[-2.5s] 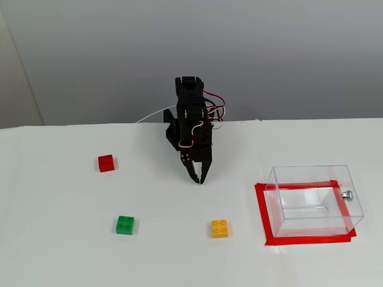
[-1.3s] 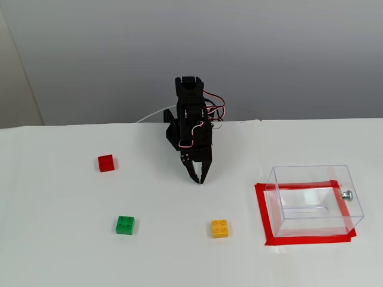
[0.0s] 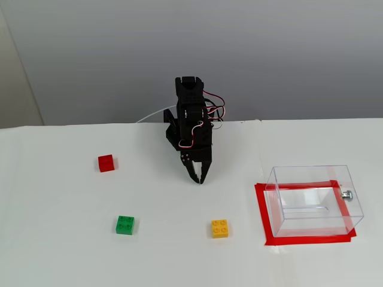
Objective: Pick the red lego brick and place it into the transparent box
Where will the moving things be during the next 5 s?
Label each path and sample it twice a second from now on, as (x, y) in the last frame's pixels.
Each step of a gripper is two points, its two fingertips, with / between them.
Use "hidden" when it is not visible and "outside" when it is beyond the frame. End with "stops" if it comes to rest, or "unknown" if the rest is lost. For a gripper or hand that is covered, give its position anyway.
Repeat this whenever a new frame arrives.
gripper: (197, 185)/(197, 185) (194, 189)/(194, 189) (167, 185)/(167, 185) (139, 179)/(139, 179) (146, 160)/(146, 160) (132, 154)/(132, 154) (120, 155)/(120, 155) (104, 156)/(103, 156) (108, 160)/(105, 152) (116, 162)/(112, 152) (114, 163)/(107, 146)

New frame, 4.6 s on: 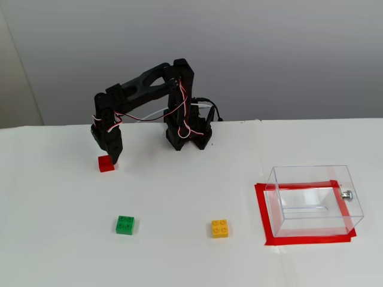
red lego brick: (106, 163) (106, 163) (106, 163) (106, 163) (104, 164) (100, 164) (90, 158) (100, 160) (152, 171) (204, 183) (246, 180)
gripper: (116, 162)/(111, 149) (112, 165)/(105, 148) (112, 169)/(106, 151) (114, 170)/(108, 152) (116, 171)/(114, 162) (106, 170)/(103, 162) (98, 162)/(93, 153) (102, 170)/(92, 161) (137, 191)/(123, 186) (205, 193)/(190, 194) (260, 174)/(250, 181)

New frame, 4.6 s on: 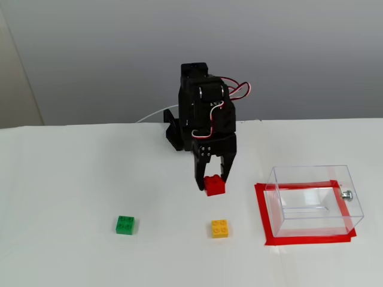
red lego brick: (214, 185) (254, 179) (294, 173) (313, 179) (319, 185) (321, 182) (320, 195) (318, 207) (317, 218) stops
gripper: (218, 190)/(204, 193) (268, 169)/(258, 176) (291, 170)/(285, 179) (310, 174)/(306, 183) (316, 179)/(312, 188) (317, 175)/(314, 185) (318, 175)/(313, 190) (316, 177)/(316, 177) (302, 170)/(302, 171) (271, 163)/(271, 163) (234, 152)/(233, 152)

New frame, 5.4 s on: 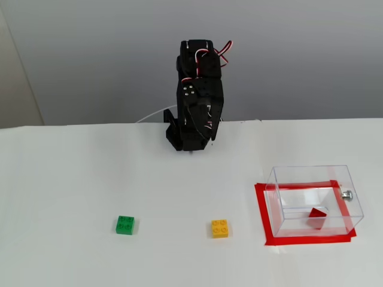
gripper: (211, 149)/(210, 149) (206, 153)/(205, 153) (203, 170)/(203, 170) (199, 186)/(199, 186) (198, 200)/(197, 200) (195, 191)/(195, 191) (195, 186)/(195, 186) stops

